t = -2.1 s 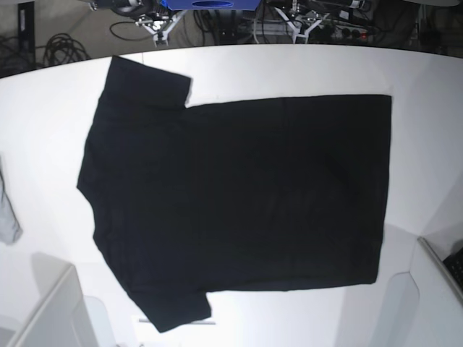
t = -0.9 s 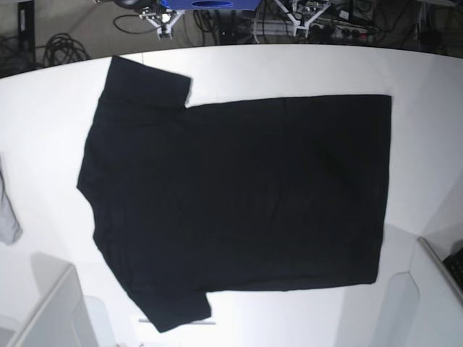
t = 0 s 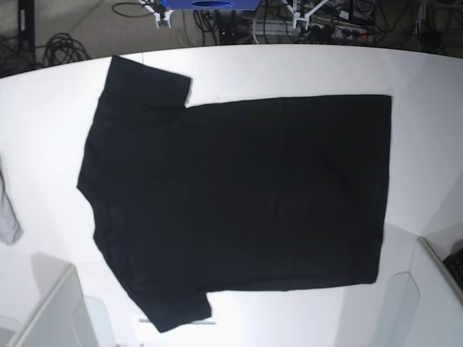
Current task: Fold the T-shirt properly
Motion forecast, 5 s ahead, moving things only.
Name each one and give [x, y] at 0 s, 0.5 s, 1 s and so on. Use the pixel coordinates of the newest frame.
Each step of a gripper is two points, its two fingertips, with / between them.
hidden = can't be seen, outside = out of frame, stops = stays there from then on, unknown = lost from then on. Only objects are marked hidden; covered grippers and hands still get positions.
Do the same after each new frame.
robot's left gripper: [295, 5]/[295, 5] outside outside outside outside [410, 26]/[410, 26] [421, 52]/[414, 53] [426, 89]/[411, 93] [454, 87]/[436, 89] [433, 87]/[415, 89] [418, 88]/[401, 91]
robot's right gripper: [170, 0]/[169, 1] outside outside outside [106, 22]/[106, 21] [95, 80]/[95, 80] [92, 109]/[91, 109] [97, 127]/[78, 111] [102, 114]/[85, 98] [117, 110]/[100, 97] [109, 100]/[108, 99]

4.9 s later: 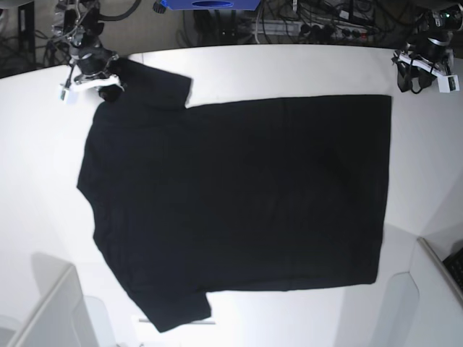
black T-shirt: [231, 193] [231, 193] [231, 190] [232, 187] [236, 178] [243, 164] [245, 161] [245, 167] [245, 179] [247, 185] [249, 191]
robot's left gripper: [419, 90]/[402, 92] [406, 94]/[383, 98] [385, 107]/[363, 109] [375, 108]/[374, 108] [380, 93]/[379, 93] [388, 71]/[387, 71] [399, 76]/[398, 76] [404, 95]/[403, 95] [410, 111]/[409, 111] [415, 124]/[414, 124] [420, 133]/[419, 133]
robot's right gripper: [109, 100]/[108, 99] [109, 99]/[109, 99] [109, 99]/[109, 98] [110, 98]/[109, 97] [111, 82]/[111, 82] [112, 67]/[111, 66] [112, 78]/[111, 78] [112, 104]/[112, 104] [116, 134]/[116, 134] [122, 163]/[121, 162] [120, 172]/[119, 171]

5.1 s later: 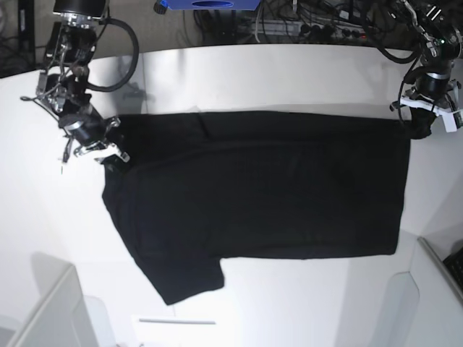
black T-shirt: [250, 192] [250, 195] [250, 194] [250, 194] [250, 194] [250, 194] [250, 194] [250, 194] [250, 194] [250, 187] [251, 171]
robot's left gripper: [418, 134]/[417, 134] [422, 148]/[421, 148] [407, 151]/[406, 152] [413, 147]/[399, 151] [443, 117]/[419, 132] [424, 111]/[405, 128] [414, 128]/[395, 144] [411, 134]/[393, 150] [406, 135]/[399, 140] [402, 128]/[401, 129] [405, 107]/[404, 108]
robot's right gripper: [120, 174]/[119, 174] [125, 187]/[124, 186] [130, 189]/[130, 189] [131, 191]/[120, 181] [101, 157]/[91, 146] [119, 134]/[106, 118] [109, 137]/[98, 119] [116, 145]/[107, 127] [107, 139]/[104, 133] [105, 132]/[104, 131] [101, 118]/[101, 117]

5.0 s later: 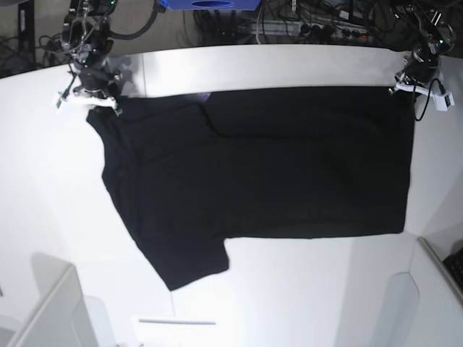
black T-shirt: [251, 171] [252, 154] [252, 145] [252, 139] stops
robot's left gripper: [405, 107]/[404, 108] [408, 91]/[407, 91] [407, 79]/[406, 79] [411, 81]/[407, 83] [458, 88]/[434, 101] [442, 143]/[420, 148] [427, 162]/[427, 162] [425, 165]/[425, 165] [427, 164]/[427, 164] [423, 155]/[423, 155] [441, 167]/[416, 174]
robot's right gripper: [101, 118]/[101, 117] [100, 100]/[100, 99] [100, 80]/[100, 80] [103, 83]/[98, 76] [71, 110]/[61, 94] [73, 181]/[61, 167] [98, 216]/[84, 203] [131, 234]/[114, 224] [148, 234]/[129, 229] [144, 231]/[134, 229] [140, 229]/[140, 229]

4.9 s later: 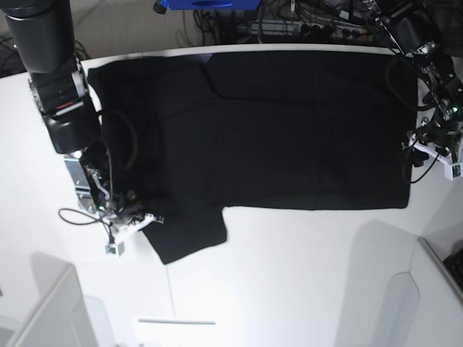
black T-shirt: [252, 139] [252, 139] [253, 139] [253, 138] [253, 138] [253, 137] [253, 136] [253, 135] [255, 130] [257, 123] [257, 115]
robot's left gripper: [434, 162]/[415, 167] [435, 182]/[410, 191] [418, 203]/[393, 213] [406, 209]/[388, 215] [393, 209]/[392, 210] [402, 211]/[401, 211] [405, 205]/[404, 205] [400, 198]/[399, 198] [417, 185]/[416, 185] [427, 176]/[425, 176] [425, 159]/[424, 159]
robot's right gripper: [140, 229]/[139, 229] [141, 229]/[140, 229] [141, 229]/[141, 229] [141, 229]/[141, 229] [141, 231]/[140, 231] [150, 238]/[150, 238] [143, 228]/[143, 228] [137, 219]/[137, 219] [129, 211]/[129, 211] [117, 199]/[116, 198] [105, 179]/[104, 178]

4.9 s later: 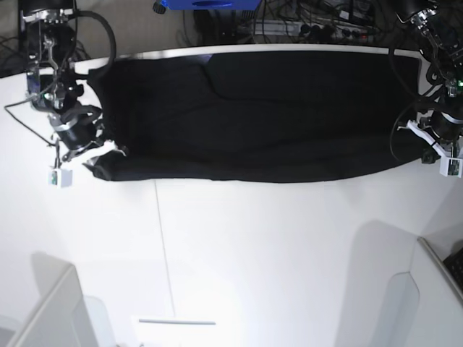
black T-shirt: [258, 116] [257, 111] [257, 106] [256, 100] [255, 100] [255, 99] [255, 98] [255, 98] [254, 101] [253, 117] [251, 134]
robot's left gripper: [424, 163]/[423, 163] [426, 144]/[425, 144] [424, 133]/[423, 133] [420, 115]/[419, 114] [420, 109]/[419, 108] [425, 106]/[423, 106] [418, 100]/[416, 100] [451, 102]/[423, 97] [405, 93]/[405, 93] [390, 125]/[389, 125] [398, 149]/[398, 149]
robot's right gripper: [106, 184]/[105, 184] [109, 159]/[109, 159] [115, 143]/[115, 143] [116, 123]/[116, 123] [110, 119]/[110, 119] [103, 123]/[102, 123] [106, 115]/[103, 113] [114, 125]/[102, 121] [127, 113]/[127, 113] [122, 131]/[122, 131] [121, 146]/[121, 146]

